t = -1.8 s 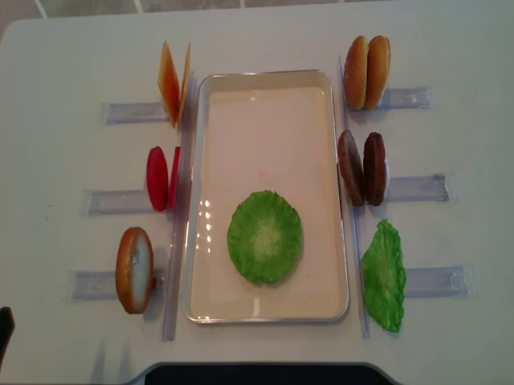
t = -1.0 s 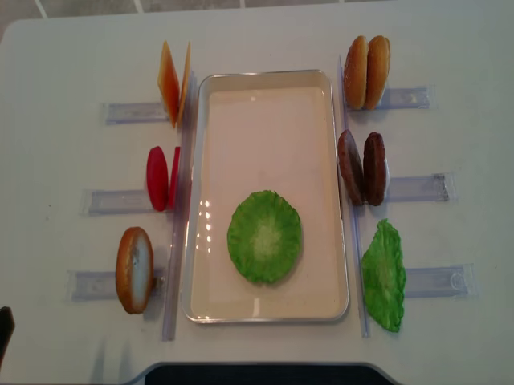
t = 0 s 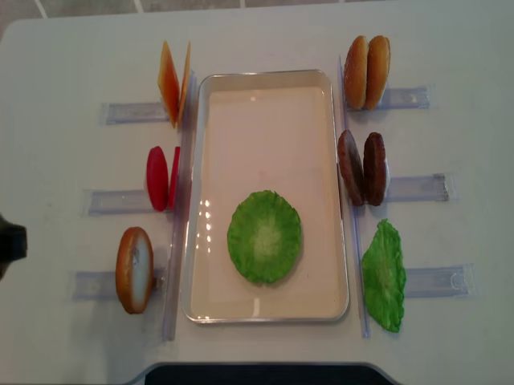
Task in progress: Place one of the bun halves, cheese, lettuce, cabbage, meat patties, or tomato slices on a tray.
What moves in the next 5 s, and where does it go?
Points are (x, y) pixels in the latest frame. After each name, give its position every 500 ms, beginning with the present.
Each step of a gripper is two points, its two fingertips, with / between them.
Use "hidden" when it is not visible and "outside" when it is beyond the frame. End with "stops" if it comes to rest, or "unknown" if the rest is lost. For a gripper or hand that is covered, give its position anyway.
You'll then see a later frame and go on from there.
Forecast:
red tomato slice: (174, 177) (174, 177) (174, 177) (174, 177) (174, 177) (174, 177) (174, 177) (174, 177) (171, 179) (167, 181) (146, 156)
robot's left gripper: outside/(13, 242) (7, 174)/(38, 169) (17, 137)/(47, 131) (49, 135)/(80, 129) (135, 140)/(166, 138) (147, 159)/(178, 158) (153, 176)/(182, 177) (154, 184)/(182, 186) (154, 185)/(175, 187) (152, 194)/(156, 194) (132, 169)/(136, 169)

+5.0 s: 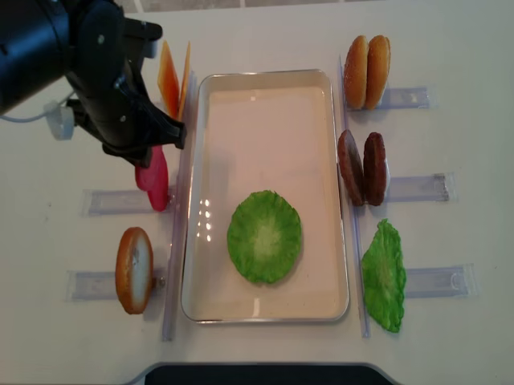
red tomato slice: (146, 156) (117, 153) (123, 156) (113, 204) (177, 213) (233, 217) (266, 210) (271, 209) (260, 199) (253, 204) (258, 228)
robot's left gripper: (132, 169)/(136, 169) (98, 163)/(102, 163) (106, 166)/(111, 166) (94, 212)/(98, 212) (142, 201)/(146, 201) (250, 219)/(254, 219) (274, 208)/(278, 209) (285, 193)/(289, 193) (282, 198)/(285, 196) (256, 213)/(258, 211) (267, 237)/(269, 236)

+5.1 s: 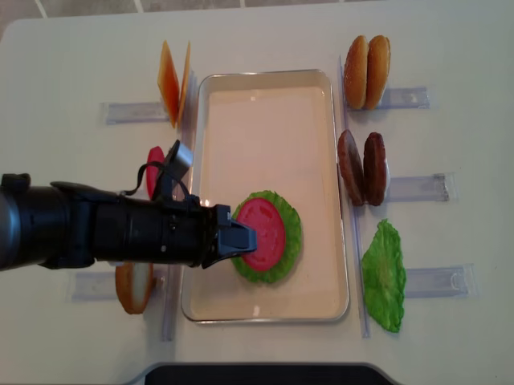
red tomato slice: (259, 234) (266, 218) (266, 223) (265, 228) (261, 233) (258, 235) stops
robot's left gripper: (267, 239)/(269, 237) (273, 224)/(275, 222) (274, 230)/(276, 229) (270, 233)/(280, 226) (263, 241)/(288, 223) (260, 242)/(285, 224) (224, 231)/(250, 211) (191, 197)/(222, 182) (51, 181)/(93, 181) outside/(37, 179) outside/(24, 175)

